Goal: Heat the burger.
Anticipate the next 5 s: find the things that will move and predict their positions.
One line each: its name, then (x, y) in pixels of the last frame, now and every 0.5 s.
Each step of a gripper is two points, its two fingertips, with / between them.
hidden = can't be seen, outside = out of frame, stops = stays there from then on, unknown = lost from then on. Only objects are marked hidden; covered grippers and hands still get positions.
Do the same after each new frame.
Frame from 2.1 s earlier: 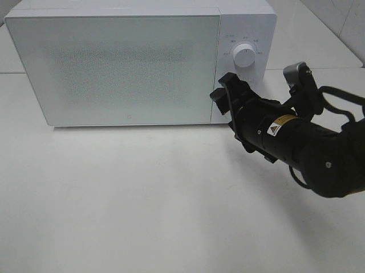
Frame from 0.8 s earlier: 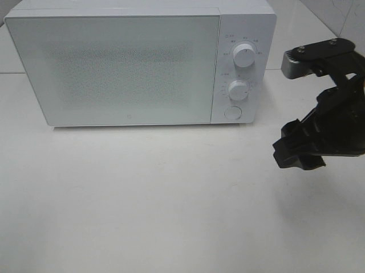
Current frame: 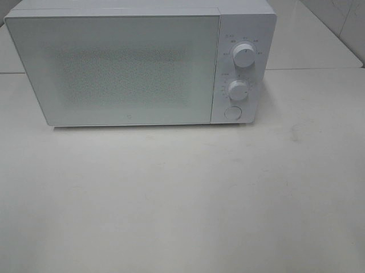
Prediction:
black robot gripper: outside outside outside outside outside outside outside (325, 80)/(327, 72) (306, 73)/(308, 66) (288, 86)/(292, 79) (278, 104)/(283, 98)

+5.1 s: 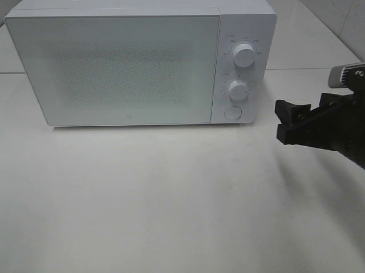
black robot gripper: (276, 108)/(281, 102) (250, 119)/(255, 116) (226, 122)/(231, 119) (231, 115)/(235, 112) (240, 115)/(243, 113) (244, 123)/(246, 120) (242, 126)/(244, 123) (240, 124)/(242, 121) (238, 122)/(240, 119) (233, 118)/(235, 116) (232, 116)/(233, 114)

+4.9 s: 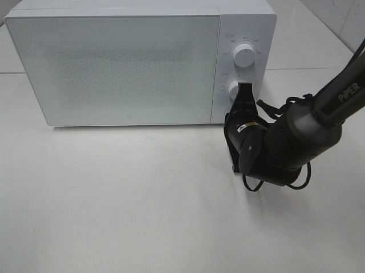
white microwave door: (121, 71) (121, 71) (121, 71) (113, 85) (92, 111) (83, 120) (79, 123) stops
black robot gripper: (232, 117)/(233, 114) (232, 115)/(233, 113) (232, 114)/(233, 112) (231, 113)/(232, 111) (231, 113)/(232, 111) (232, 113)/(233, 111) (231, 117)/(232, 115) (229, 123)/(231, 121) (227, 130)/(230, 128) (227, 143)/(230, 139) (244, 159)/(243, 153)

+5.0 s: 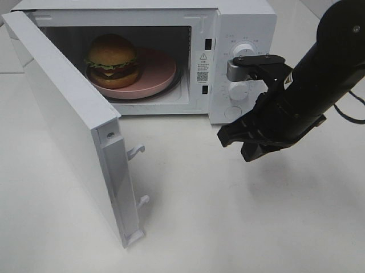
black robot gripper: (246, 160)/(245, 154) (270, 174)/(264, 170) (261, 171)/(257, 165) (245, 164)/(243, 161) (228, 143)/(226, 140) (206, 125)/(204, 122) (188, 118)/(187, 115) (174, 114)/(172, 110) (164, 112)/(163, 108) (157, 111)/(157, 101) (153, 112)/(153, 94)

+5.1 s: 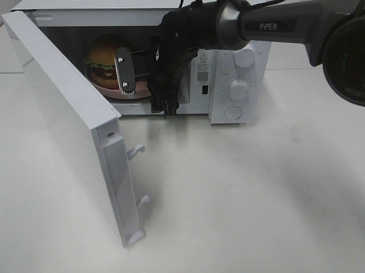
burger: (112, 61) (112, 61) (112, 61) (113, 62) (114, 63) (114, 65) (114, 66) (115, 71) (116, 76) (118, 82) (121, 89)
pink plate: (131, 73) (131, 73) (131, 73) (132, 74) (133, 75) (134, 76) (135, 77) (137, 81) (138, 87) (141, 93) (144, 98)
black robot gripper: (152, 112)/(153, 93) (151, 113)/(151, 88) (146, 117)/(148, 89) (143, 108)/(145, 94) (142, 103)/(143, 97) (144, 103)/(145, 97) (147, 103)/(147, 97) (151, 106)/(152, 100) (156, 112)/(157, 106) (163, 116)/(163, 111) (169, 121)/(170, 115)

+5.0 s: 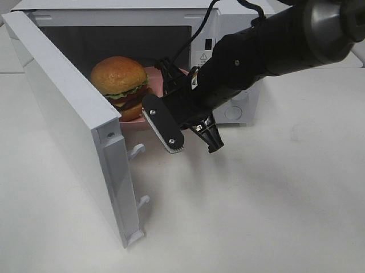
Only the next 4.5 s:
burger: (121, 89) (128, 92) (139, 88) (153, 89) (165, 92) (189, 88) (240, 85) (291, 81) (325, 74) (358, 67)
pink plate: (144, 98) (152, 102) (162, 102) (177, 105) (190, 108) (215, 107) (267, 107) (319, 107) (340, 102) (361, 98)
black robot gripper: (169, 121)/(170, 115) (180, 125)/(181, 119) (193, 126)/(193, 120) (205, 131)/(205, 125) (214, 143)/(213, 137) (243, 147)/(240, 140) (292, 149)/(289, 141) (342, 151)/(338, 142) outside outside

